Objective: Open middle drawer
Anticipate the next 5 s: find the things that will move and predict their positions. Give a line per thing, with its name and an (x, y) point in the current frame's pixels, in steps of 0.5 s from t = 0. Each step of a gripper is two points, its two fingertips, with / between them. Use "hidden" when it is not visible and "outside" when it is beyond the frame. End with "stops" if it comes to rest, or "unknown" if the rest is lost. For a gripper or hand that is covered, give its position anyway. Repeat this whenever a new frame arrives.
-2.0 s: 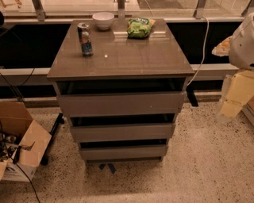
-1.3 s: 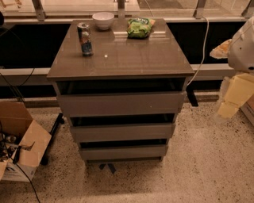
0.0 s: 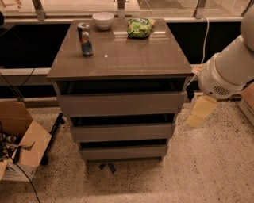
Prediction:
robot gripper: (192, 71)/(189, 128) (179, 80)/(169, 132) (173, 87)/(159, 135) (169, 93)/(154, 138) (166, 99)/(150, 141) (159, 109)/(143, 146) (156, 115)/(140, 147) (154, 117)/(138, 147) (152, 119)/(137, 147) (151, 120)/(136, 143) (150, 121)/(140, 136)

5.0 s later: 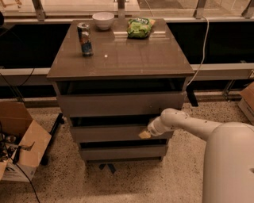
robot gripper: (150, 121)/(140, 136) (149, 126)/(143, 132) (149, 126)/(143, 132) (149, 126)/(143, 132) (149, 126)/(143, 132) (148, 126)/(143, 133) (147, 125)/(141, 135) (146, 123)/(144, 147) (146, 123)/(145, 149) (147, 125)/(147, 146) (148, 126)/(148, 143)

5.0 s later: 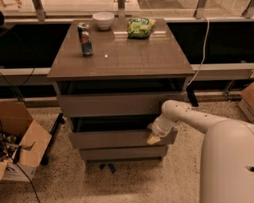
grey wooden drawer: (123, 133) (123, 135) (123, 136) (123, 138) (123, 140) (123, 141) stops
robot gripper: (148, 126)/(148, 143) (148, 133)/(149, 139) (148, 135)/(149, 142) (151, 138)/(151, 146) (152, 141)/(152, 149) (153, 145)/(154, 152) (154, 147)/(155, 155) (154, 146)/(155, 158) (157, 140)/(156, 166) (153, 142)/(154, 171) (149, 143)/(153, 177)

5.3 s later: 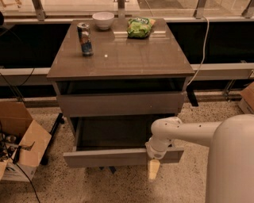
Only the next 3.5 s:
grey wooden drawer: (123, 142) (123, 143) (123, 144) (124, 148) (124, 150) (124, 151) stops
robot gripper: (146, 144)/(152, 180) (147, 146)/(151, 177) (148, 148)/(151, 175) (150, 157)/(151, 169) (150, 160)/(152, 172) (153, 161)/(155, 175) (155, 159)/(158, 183) (156, 155)/(161, 191)

